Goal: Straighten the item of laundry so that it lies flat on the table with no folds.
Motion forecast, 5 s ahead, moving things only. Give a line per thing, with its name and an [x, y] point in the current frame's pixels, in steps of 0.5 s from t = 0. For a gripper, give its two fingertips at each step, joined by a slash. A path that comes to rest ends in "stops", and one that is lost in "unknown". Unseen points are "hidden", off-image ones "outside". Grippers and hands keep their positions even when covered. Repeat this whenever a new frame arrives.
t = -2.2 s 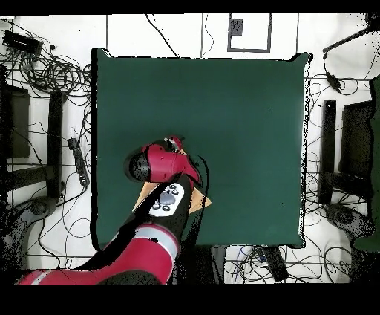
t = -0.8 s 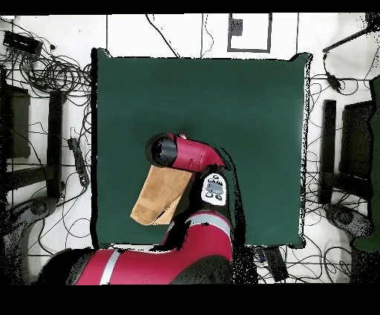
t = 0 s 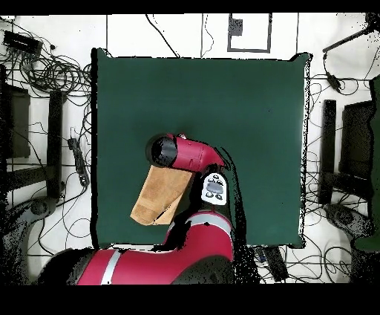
gripper: [173, 145]/[183, 141] [171, 145]/[175, 143] [173, 144]/[173, 144] [173, 144]/[173, 144] [173, 143]/[174, 143] [171, 144]/[181, 140] stops

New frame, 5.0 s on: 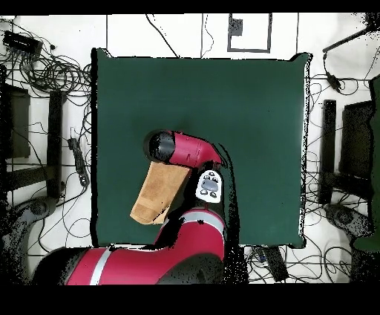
gripper: [171, 144]/[181, 140] [171, 144]/[181, 140] [172, 143]/[172, 143] stops

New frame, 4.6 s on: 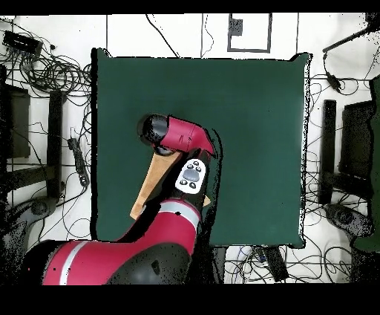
tan towel: [169, 187] [169, 186] [169, 184] [169, 182] [169, 179] [168, 173] [167, 167] [166, 158] [165, 151] stops
gripper: [172, 143]/[172, 143] [172, 142]/[172, 142] [172, 142]/[172, 142] [171, 139]/[171, 139] [170, 133]/[170, 133] [167, 129]/[167, 129] [165, 122]/[165, 122] [164, 114]/[164, 114] [163, 106]/[163, 106] [170, 100]/[170, 100] [175, 101]/[175, 101]

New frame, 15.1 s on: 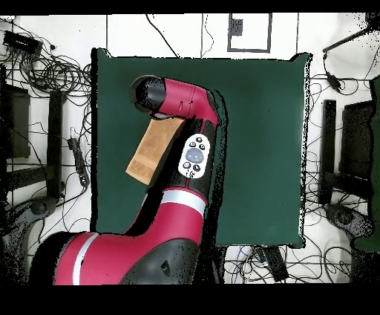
gripper: [171, 99]/[171, 99] [172, 99]/[172, 99] [174, 98]/[174, 98] [174, 98]/[174, 98] [173, 97]/[173, 97] [167, 98]/[179, 97] [167, 98]/[179, 97] [167, 99]/[179, 98] [170, 104]/[182, 103] [176, 104]/[188, 104] [186, 103]/[198, 103]

